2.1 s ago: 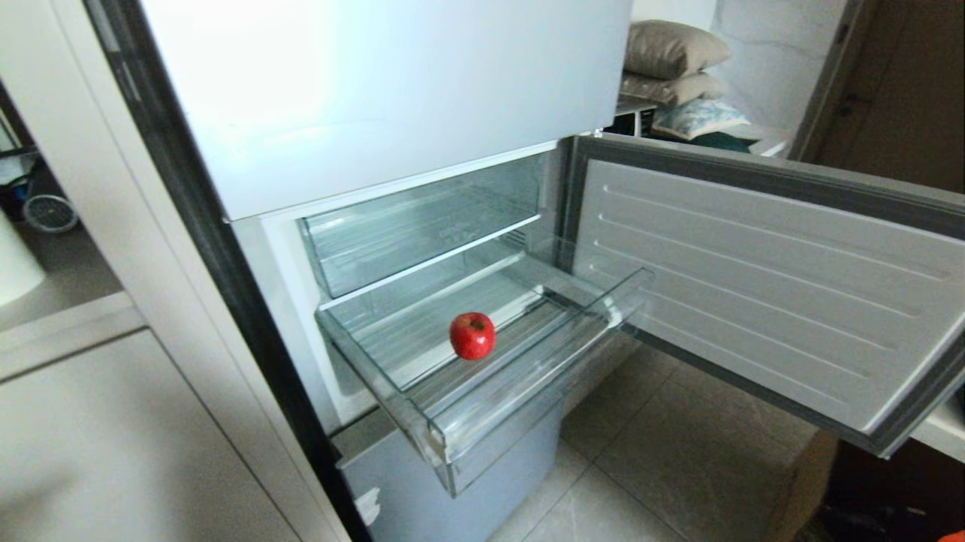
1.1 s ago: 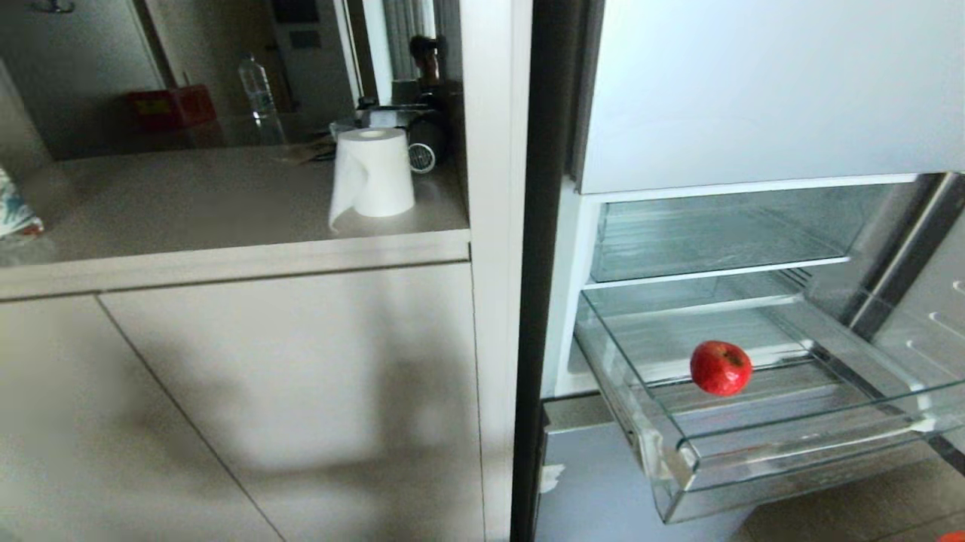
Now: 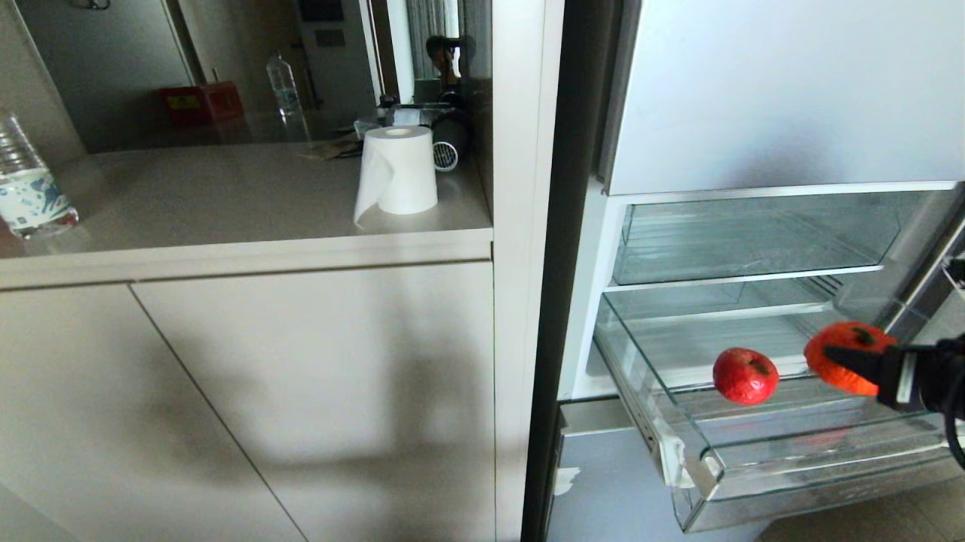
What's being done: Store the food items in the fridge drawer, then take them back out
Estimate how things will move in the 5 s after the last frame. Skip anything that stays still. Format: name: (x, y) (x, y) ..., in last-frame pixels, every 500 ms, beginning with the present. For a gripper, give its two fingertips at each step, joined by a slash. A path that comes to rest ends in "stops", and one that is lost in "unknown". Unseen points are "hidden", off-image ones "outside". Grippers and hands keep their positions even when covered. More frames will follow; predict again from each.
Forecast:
small orange pumpkin: (852, 358) (821, 340) (807, 363) (798, 378) (798, 379) (798, 379) (763, 347) (712, 298) (700, 288) stops
red apple: (745, 376) (745, 376) (745, 376) (745, 376) (745, 376) (745, 376) (716, 344) (674, 297) (663, 285) stops
clear plastic fridge drawer: (784, 396) (784, 396) (784, 396) (784, 396) (784, 396) (784, 396) (765, 367) (738, 324) (727, 312) stops
robot's right gripper: (842, 344)/(896, 345) (811, 320)/(858, 327) (807, 317)/(873, 330) (909, 300)/(963, 311) outside outside (812, 433)/(814, 433) (764, 370)/(766, 370) (800, 406)/(801, 407) (871, 513)/(872, 513) outside

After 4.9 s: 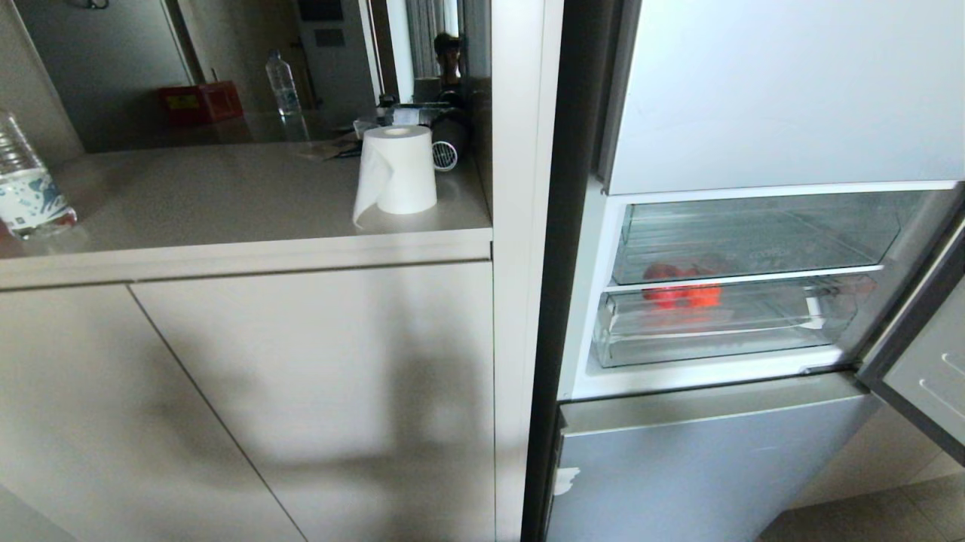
small orange pumpkin: (700, 288) (700, 288) (700, 288) (671, 283) (642, 279) (607, 275) (487, 271) (404, 277) (391, 280) stops
red apple: (663, 285) (663, 285) (663, 285) (636, 281) (609, 277) (575, 274) (453, 276) (368, 284) (353, 289) stops
clear plastic fridge drawer: (727, 312) (727, 312) (727, 312) (695, 306) (663, 300) (624, 294) (489, 290) (399, 298) (384, 302) stops
silver fridge door: (947, 339) (947, 339) (947, 339) (931, 330) (916, 321) (896, 312) (812, 294) (740, 272) (726, 270) stops

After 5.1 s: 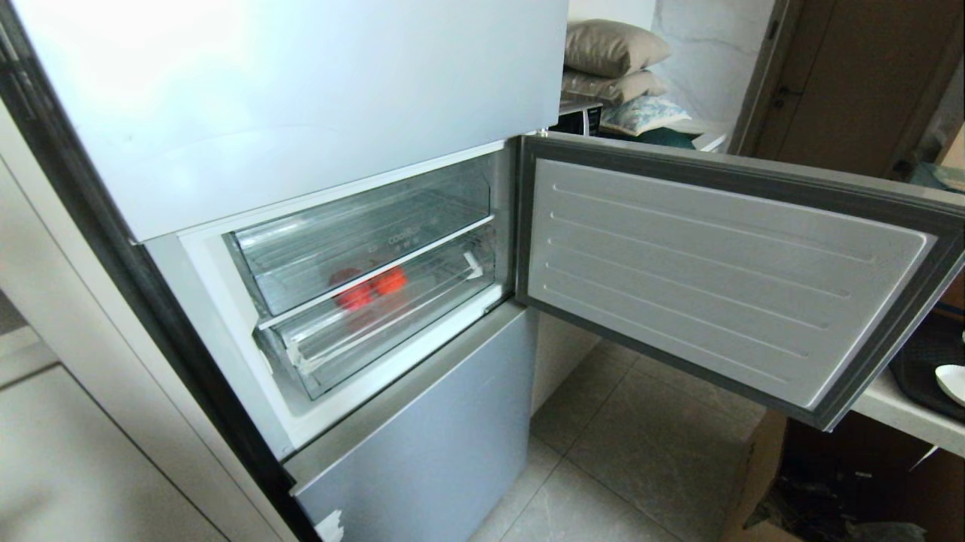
silver fridge door: (724, 269) (724, 269) (724, 269) (724, 269) (724, 269) (724, 269) (727, 274) (724, 307) (700, 346) (592, 344) (483, 341)
robot's right gripper: outside outside (963, 263)/(963, 264) outside outside outside (921, 262)/(921, 263) outside (961, 261)/(962, 263) (740, 298)/(741, 299) (578, 287)/(579, 288)

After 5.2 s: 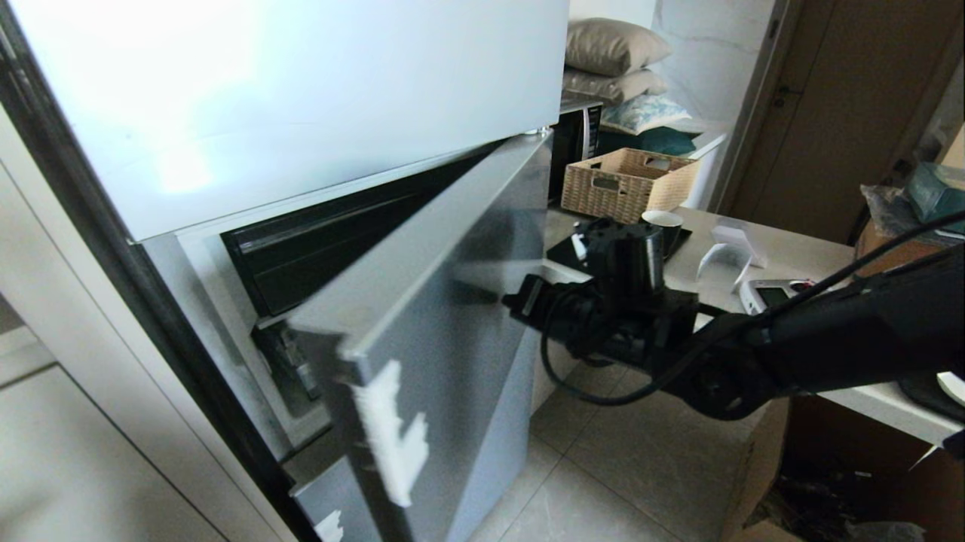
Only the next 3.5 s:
silver fridge door: (440, 340) (362, 294) stops
robot's right gripper: (515, 299)/(516, 299) (542, 348)/(543, 348) (770, 414)/(771, 414) outside outside stops

